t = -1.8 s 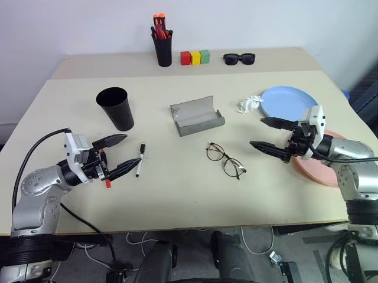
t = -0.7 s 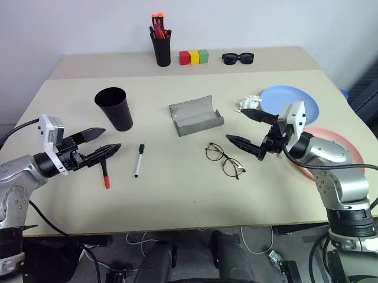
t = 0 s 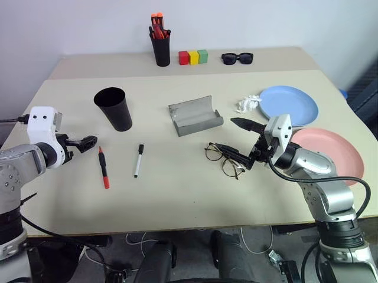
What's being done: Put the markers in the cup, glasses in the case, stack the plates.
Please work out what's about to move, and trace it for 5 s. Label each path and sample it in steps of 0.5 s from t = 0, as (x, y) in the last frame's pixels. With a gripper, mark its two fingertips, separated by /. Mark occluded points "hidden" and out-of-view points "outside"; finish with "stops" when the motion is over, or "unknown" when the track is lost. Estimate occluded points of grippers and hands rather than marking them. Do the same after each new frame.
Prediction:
red and black marker: (105, 167) (105, 167) (105, 167) (113, 167) (121, 167) (126, 101) (106, 51) (99, 67) hidden hidden (120, 111)
left gripper: (70, 139)/(97, 139) (86, 153)/(111, 152) (94, 153)/(118, 152) (108, 154)/(123, 153) (123, 154)/(129, 154) (127, 89)/(131, 89) (101, 38)/(107, 39) (92, 55)/(98, 56) (93, 64)/(111, 67) (99, 70)/(125, 80) (126, 126)/(150, 133)
right gripper: (230, 119)/(214, 144) (228, 123)/(214, 149) (221, 132)/(211, 162) (227, 132)/(216, 161) (232, 133)/(222, 161) (240, 122)/(228, 147) (240, 111)/(226, 134) (241, 111)/(226, 133) (242, 111)/(227, 134) (241, 112)/(226, 135) (239, 114)/(226, 137)

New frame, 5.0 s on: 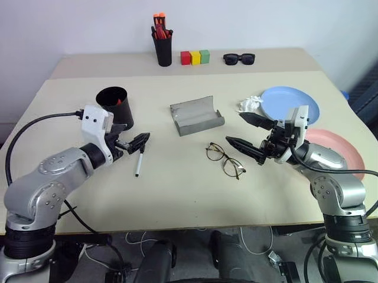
white marker with black cap: (140, 160) (140, 160) (141, 160) (149, 158) (133, 123) (117, 88) (113, 83) (120, 107) stops
left gripper: (126, 126)/(150, 133) (131, 141)/(155, 143) (138, 147)/(153, 146) (151, 146)/(157, 145) (132, 108)/(137, 108) (113, 71)/(118, 71) (97, 53)/(109, 54) (96, 66)/(125, 73) (144, 89)/(165, 101) (191, 112)/(205, 128) (190, 124)/(197, 134)
right gripper: (239, 114)/(226, 137) (238, 115)/(225, 139) (239, 117)/(225, 139) (239, 117)/(226, 140) (239, 116)/(226, 138) (240, 114)/(226, 136) (240, 113)/(226, 135) (242, 115)/(228, 137) (254, 118)/(237, 140) (266, 122)/(247, 144) (268, 120)/(248, 141)

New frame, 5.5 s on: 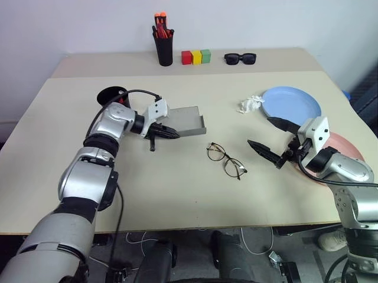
gray glasses case: (178, 123) (176, 132) (174, 138) stops
round-framed eyeglasses: (226, 160) (226, 160) (226, 160) (226, 160) (226, 160) (226, 160) (227, 159) (231, 151) (214, 131) (169, 131) (174, 139)
left gripper: (177, 132)/(180, 136) (171, 142)/(173, 147) (172, 135)/(173, 150) (162, 129)/(162, 153) (150, 137)/(152, 163) (149, 141)/(153, 168) (151, 141)/(156, 168) (150, 141)/(155, 168) (144, 141)/(150, 169) (137, 144)/(145, 170) (137, 143)/(145, 169)
right gripper: (267, 118)/(247, 140) (266, 116)/(246, 138) (258, 119)/(240, 142) (241, 122)/(223, 144) (235, 131)/(217, 151) (236, 140)/(222, 156) (234, 147)/(226, 156) (234, 145)/(231, 148) (217, 124)/(214, 127) (174, 125)/(171, 128) (177, 133)/(174, 136)

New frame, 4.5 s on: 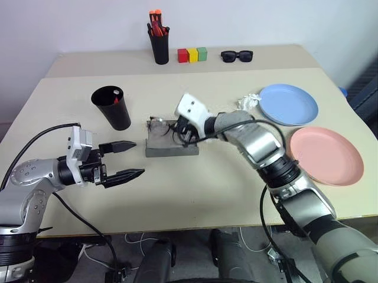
gray glasses case: (173, 139) (173, 139) (173, 139) (174, 140) (174, 142) (175, 143) (173, 146) (168, 160) (166, 164) stops
round-framed eyeglasses: (169, 131) (174, 139) (174, 143) (175, 145) (175, 147) (175, 149) (174, 151) (168, 160) hidden hidden hidden
left gripper: (137, 144)/(145, 170) (137, 143)/(145, 169) (137, 141)/(146, 168) (148, 124)/(155, 142) (158, 107)/(163, 117) (172, 100)/(175, 102) (177, 119)/(180, 122) (172, 137)/(175, 140) (165, 150)/(168, 153) (163, 155)/(166, 158) (168, 125)/(176, 139)
right gripper: (174, 125)/(171, 128) (177, 133)/(174, 136) (178, 139)/(174, 141) (195, 135)/(188, 145) (213, 130)/(201, 149) (226, 126)/(211, 151) (224, 124)/(207, 148) (222, 123)/(206, 148) (221, 122)/(206, 146) (220, 121)/(205, 145) (258, 105)/(236, 121)

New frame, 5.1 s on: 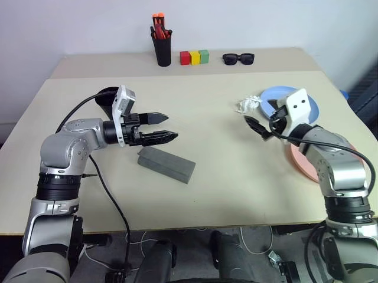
pink plate: (328, 157) (337, 147) (345, 136) (346, 114) (305, 107) (285, 103) (282, 103) stops
crumpled white tissue: (250, 104) (250, 104) (250, 104) (250, 104) (250, 104) (245, 104) (241, 103) stops
left gripper: (169, 117)/(178, 134) (174, 115)/(182, 134) (179, 112)/(185, 134) (181, 107)/(187, 131) (168, 112)/(177, 136) (162, 113)/(171, 137) (159, 113)/(168, 137) (154, 113)/(165, 137) (154, 112)/(165, 136) (154, 110)/(165, 135) (153, 109)/(166, 133)
right gripper: (268, 101)/(244, 116) (288, 109)/(271, 119) (308, 116)/(298, 123) (317, 111)/(313, 114) (284, 105)/(279, 108) (266, 93)/(251, 101) (252, 91)/(234, 100) (244, 99)/(236, 103) (247, 97)/(231, 106) (243, 98)/(232, 105) (240, 98)/(232, 103)

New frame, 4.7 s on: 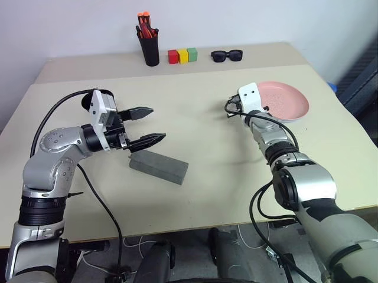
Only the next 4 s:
crumpled white tissue: (239, 103) (239, 103) (239, 103) (239, 103) (241, 96) (249, 62) (264, 97) (267, 99) (269, 100)
left gripper: (154, 110)/(166, 134) (153, 108)/(166, 133) (152, 107)/(165, 131) (153, 107)/(166, 131) (152, 106)/(166, 130) (152, 107)/(167, 130) (155, 104)/(169, 128) (138, 125)/(151, 150) (120, 146)/(132, 172)
right gripper: (240, 101)/(234, 104) (240, 96)/(230, 102) (241, 92)/(226, 102) (243, 95)/(228, 105) (241, 94)/(237, 97) (255, 62)/(250, 65) (278, 83)/(255, 90) (259, 110)/(245, 129) (244, 147)/(242, 180)

